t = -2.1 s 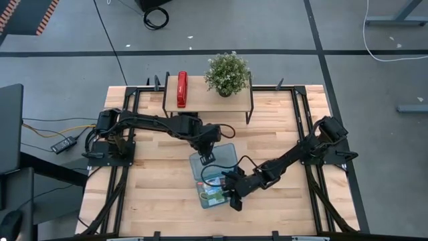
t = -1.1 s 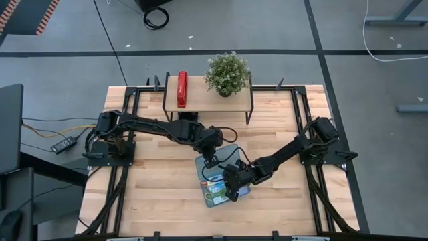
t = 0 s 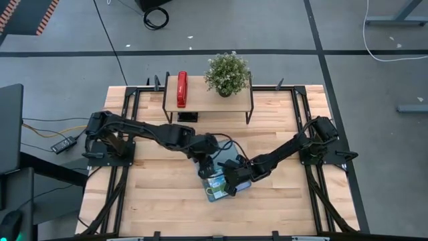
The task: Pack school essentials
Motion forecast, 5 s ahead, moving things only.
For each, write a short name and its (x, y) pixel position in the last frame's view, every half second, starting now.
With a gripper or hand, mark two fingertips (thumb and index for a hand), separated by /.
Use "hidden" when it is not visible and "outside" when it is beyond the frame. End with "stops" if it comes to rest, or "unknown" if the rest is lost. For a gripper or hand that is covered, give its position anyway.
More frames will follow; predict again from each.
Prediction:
robot's left gripper: (213, 162)/(215, 167) (175, 152)/(176, 155) (184, 155)/(184, 155) (194, 143)/(194, 143) (201, 151)/(201, 151) (211, 150)/(211, 150) (217, 152)/(217, 152) (214, 157)/(214, 157) (214, 156)/(214, 156) (215, 159)/(215, 159) (214, 169)/(214, 169)
robot's right gripper: (225, 179)/(227, 174) (226, 180)/(228, 175) (226, 180)/(227, 176) (225, 180)/(227, 176) (225, 180)/(227, 176) (225, 179)/(227, 175) (224, 173)/(226, 169) (225, 172)/(227, 168) (225, 170)/(228, 164) (249, 174)/(252, 168) (254, 175)/(258, 170)

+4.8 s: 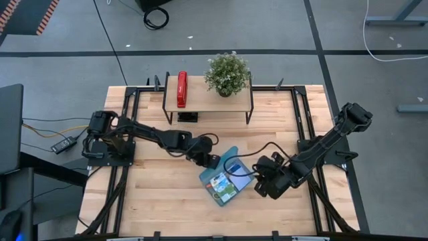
robot's left gripper: (214, 166)/(214, 166) (215, 168)/(215, 168) (218, 168)/(218, 168) (218, 170)/(218, 170) (217, 170)/(217, 170) (217, 175)/(218, 175) (218, 175)/(218, 175) (219, 175)/(219, 175) (219, 170)/(219, 171) (203, 197)/(203, 198) (206, 200)/(206, 200)
robot's right gripper: (255, 176)/(258, 170) (253, 185)/(257, 180) (241, 195)/(244, 189) (234, 184)/(237, 179) (233, 185)/(235, 179) (234, 183)/(236, 176) (226, 178)/(228, 172) (228, 181)/(230, 174) (241, 162)/(244, 155) (237, 157)/(240, 152) (235, 154)/(237, 149)

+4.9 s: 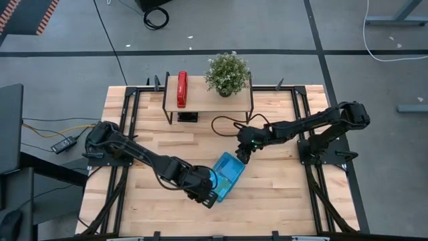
blue translucent pencil case: (223, 177) (223, 177) (223, 177) (224, 177) (225, 177) (224, 176) (224, 176) (224, 173) (225, 171) (223, 169) (221, 168)
robot's left gripper: (205, 200)/(206, 200) (211, 198)/(212, 199) (219, 193)/(220, 193) (218, 189)/(218, 189) (217, 191)/(217, 191) (217, 188)/(217, 189) (214, 183)/(214, 184) (212, 179)/(213, 179) (212, 164)/(213, 165) (210, 165)/(210, 165) (208, 170)/(208, 170)
robot's right gripper: (236, 152)/(239, 148) (233, 165)/(235, 159) (234, 171)/(233, 164) (234, 166)/(232, 159) (231, 163)/(231, 162) (230, 166)/(230, 166) (232, 167)/(232, 167) (234, 174)/(234, 174) (235, 180)/(235, 180) (237, 177)/(237, 177) (236, 170)/(236, 170)

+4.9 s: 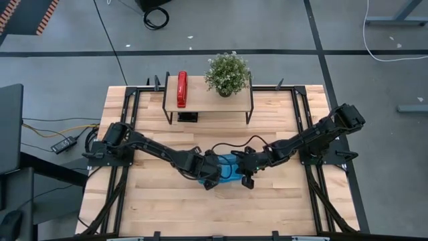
human hand: outside outside outside outside outside outside outside (0, 238)/(2, 227) (0, 231)/(5, 221) (0, 226)/(6, 217) (0, 226)/(6, 217)
robot's left gripper: (208, 170)/(209, 170) (208, 167)/(208, 167) (208, 163)/(208, 164) (208, 164)/(209, 165) (211, 162)/(212, 164) (211, 156)/(211, 157) (219, 159)/(219, 159) (221, 160)/(221, 161) (219, 160)/(219, 161) (206, 159)/(206, 159) (183, 146)/(183, 146)
robot's right gripper: (236, 171)/(236, 171) (236, 173)/(236, 173) (237, 175)/(237, 175) (237, 175)/(237, 174) (236, 170)/(236, 170) (248, 163)/(248, 163) (236, 170)/(236, 170) (235, 166)/(235, 165) (236, 169)/(236, 169) (252, 152)/(252, 152) (267, 138)/(267, 138)

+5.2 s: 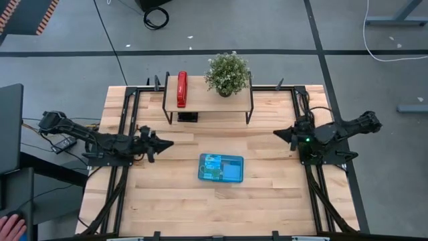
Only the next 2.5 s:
robot's left gripper: (175, 143)/(175, 143) (165, 141)/(165, 141) stops
robot's right gripper: (273, 132)/(273, 132) (276, 132)/(276, 132) (269, 133)/(269, 133) (267, 131)/(267, 130) (262, 143)/(262, 143) (262, 142)/(262, 142)

